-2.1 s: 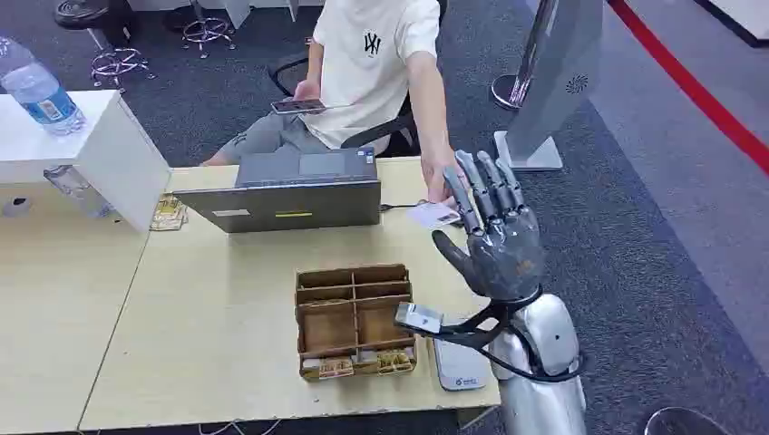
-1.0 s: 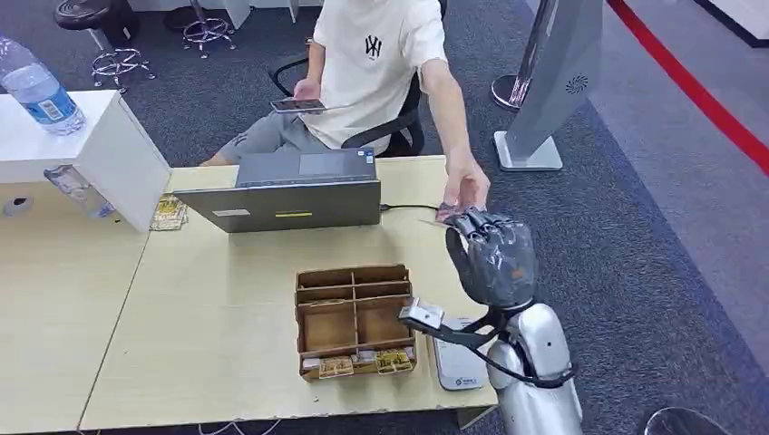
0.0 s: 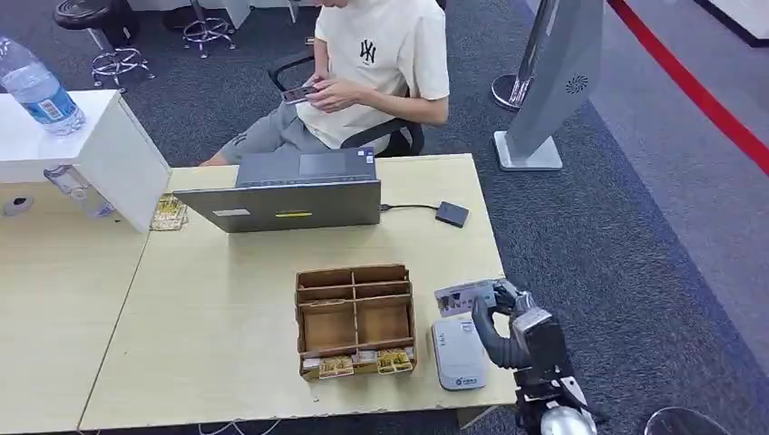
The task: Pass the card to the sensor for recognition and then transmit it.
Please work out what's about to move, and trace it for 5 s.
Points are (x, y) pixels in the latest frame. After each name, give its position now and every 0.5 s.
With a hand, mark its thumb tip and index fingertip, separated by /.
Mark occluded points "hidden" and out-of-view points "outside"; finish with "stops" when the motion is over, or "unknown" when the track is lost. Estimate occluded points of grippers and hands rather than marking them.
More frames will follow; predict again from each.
white ID card: (465, 297) (493, 318) (489, 322) (489, 328) (493, 334) (495, 346) (476, 347) (473, 341) (470, 335) stops
robot hand: (478, 300)/(488, 288) (507, 320)/(517, 307) (499, 325)/(512, 311) (498, 328)/(510, 313) (503, 333)/(513, 318) (507, 345)/(514, 326) (487, 342)/(491, 323) (484, 336)/(484, 318) (481, 332)/(478, 314) stops

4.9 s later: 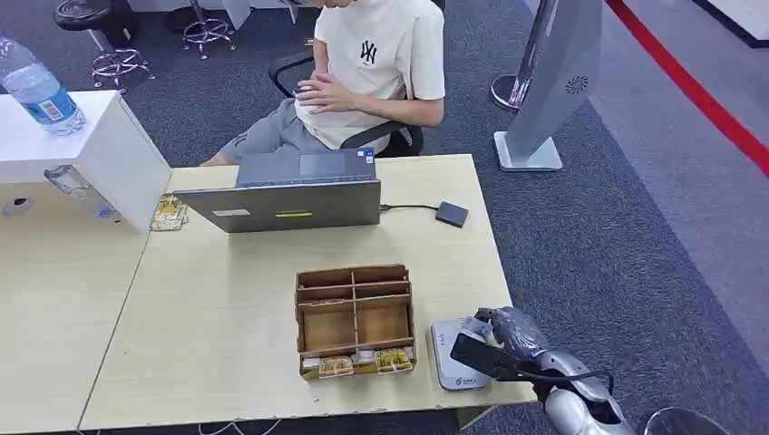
white ID card: (469, 335) (477, 295) (455, 242) (389, 202) (345, 153) (376, 125) (361, 91) (384, 123) (407, 154) (430, 185) (431, 184)
robot hand: (479, 332)/(479, 314) (492, 294)/(494, 279) (469, 244)/(471, 233) (397, 205)/(394, 193) (344, 160)/(340, 145) (346, 156)/(335, 125) (333, 234)/(308, 160) (342, 267)/(323, 209) (350, 299)/(339, 259) (359, 332)/(354, 309) (359, 326)/(354, 303)
human hand on the right: (314, 76)/(298, 84) (316, 85)/(299, 95) (328, 89)/(316, 100) (351, 102)/(347, 113) (362, 131)/(361, 141) (374, 119)/(376, 124) (365, 91)/(359, 84) (384, 121)/(383, 119) (404, 151)/(406, 154) (423, 180)/(429, 189) (423, 180)/(428, 189)

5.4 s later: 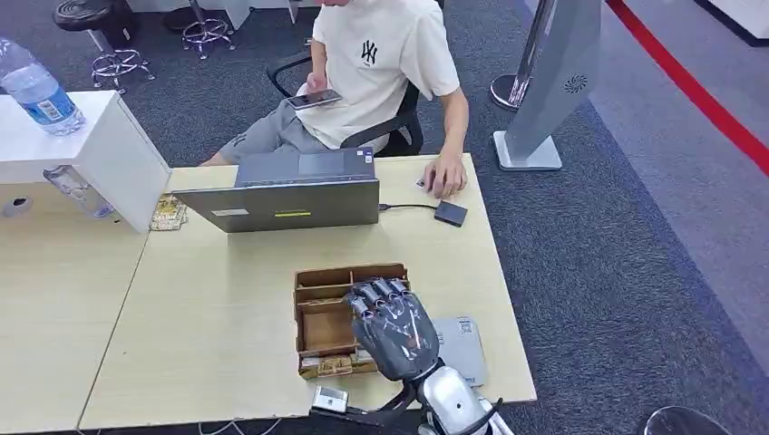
yellow printed card: hidden hidden hidden hidden (375, 292) (367, 283) (364, 264) (354, 238) (340, 213) (305, 174) (291, 174)
robot hand: (359, 322)/(353, 298) (368, 316)/(363, 291) (377, 310)/(373, 285) (386, 303)/(383, 281) (384, 299)/(383, 284) (374, 292)/(374, 277) (372, 272)/(373, 259) (376, 248)/(379, 237) (359, 225)/(361, 213) (316, 184)/(314, 168) (299, 182)/(295, 164)
human hand on the right: (423, 180)/(428, 190) (420, 182)/(429, 192) (418, 182)/(430, 194) (422, 178)/(429, 195) (423, 176)/(428, 194) (422, 175)/(428, 193) (421, 175)/(427, 193) (421, 174)/(427, 192) (419, 173)/(427, 191) (406, 147)/(412, 159) (341, 149)/(329, 151)

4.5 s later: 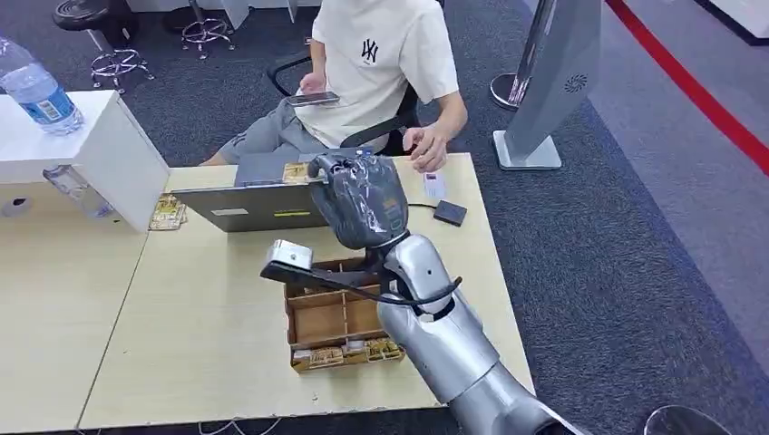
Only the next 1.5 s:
yellow printed card: (305, 174) (291, 174) (295, 175) (357, 157)
robot hand: (316, 184)/(314, 168) (299, 182)/(295, 164) (296, 186)/(291, 164) (277, 219)/(282, 150)
human hand on the right: (406, 147)/(412, 159) (341, 149)/(329, 151) (326, 154)/(313, 151) (378, 143)/(376, 147)

